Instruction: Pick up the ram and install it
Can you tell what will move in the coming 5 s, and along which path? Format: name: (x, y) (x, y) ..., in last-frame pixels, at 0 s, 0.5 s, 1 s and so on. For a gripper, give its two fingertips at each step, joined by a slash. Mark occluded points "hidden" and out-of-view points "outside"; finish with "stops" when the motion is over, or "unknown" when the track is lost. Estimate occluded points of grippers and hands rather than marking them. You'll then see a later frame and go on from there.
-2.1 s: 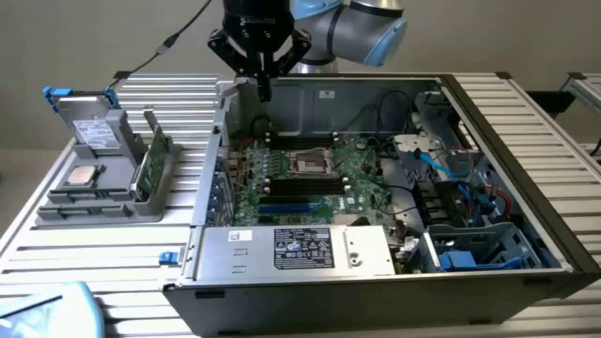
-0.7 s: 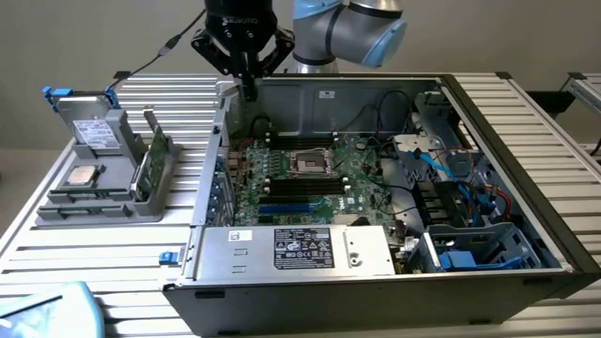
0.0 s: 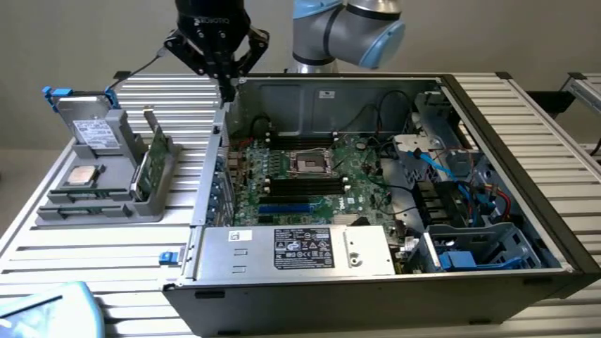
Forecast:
gripper: (231, 98)/(231, 98) (215, 98)/(215, 98) (199, 98)/(199, 98) (183, 98)/(183, 98) (167, 99)/(167, 99) (151, 100)/(151, 100) (136, 102)/(135, 102) (120, 104)/(119, 104) (104, 106)/(104, 106) (89, 110)/(89, 110) (77, 115)/(76, 115)

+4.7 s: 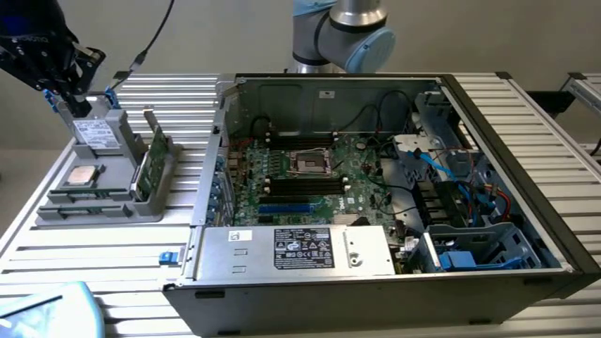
gripper: (84, 112)/(84, 112) (72, 117)/(71, 117) (61, 122)/(60, 122) (55, 128)/(55, 128) (56, 134)/(55, 134) (58, 139)/(58, 139) (60, 144)/(59, 144) (61, 148)/(61, 148) (62, 153)/(62, 153) (63, 158)/(62, 158) (63, 159)/(62, 159)

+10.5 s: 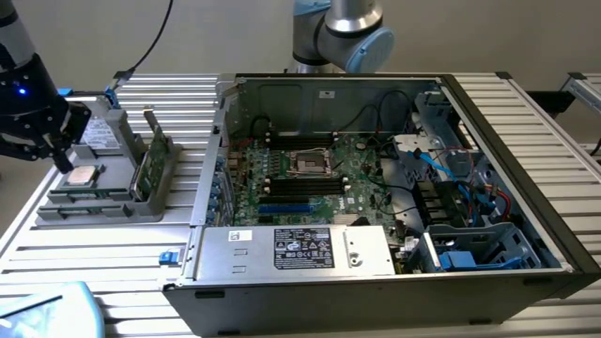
gripper: (65, 168)/(64, 168) (67, 166)/(66, 166) (68, 166)/(68, 166) (68, 168)/(68, 168) (68, 170)/(68, 170) (69, 172)/(68, 172) (71, 173)/(68, 176) (75, 171)/(65, 183) (75, 173)/(67, 186) stops

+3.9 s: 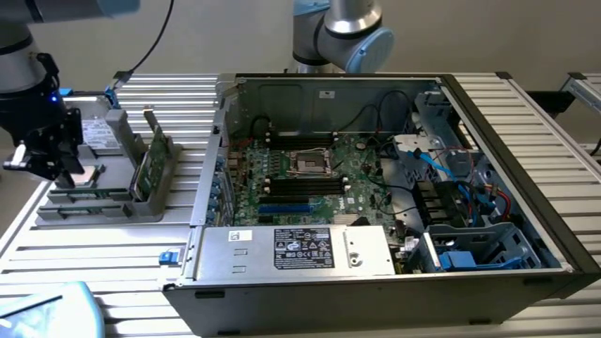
gripper: (75, 173)/(66, 185) (76, 176)/(69, 188) (76, 177)/(69, 189) (77, 179)/(71, 192) (80, 183)/(74, 195) (82, 187)/(76, 199) (83, 191)/(78, 204) (85, 195)/(80, 208) (86, 199)/(81, 211) (88, 203)/(83, 215) (90, 205)/(85, 217)

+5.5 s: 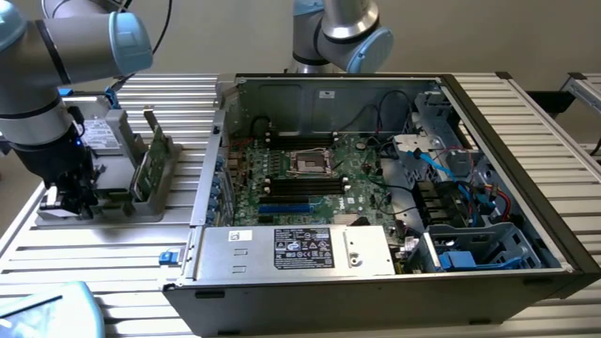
gripper: (90, 205)/(85, 217) (90, 205)/(85, 218) (90, 205)/(85, 218) (89, 207)/(86, 216) (88, 210)/(87, 213) (88, 211)/(87, 213) (88, 211)/(87, 213) (88, 211)/(88, 212) (88, 209)/(88, 211) (88, 207)/(87, 209) (86, 203)/(85, 205)

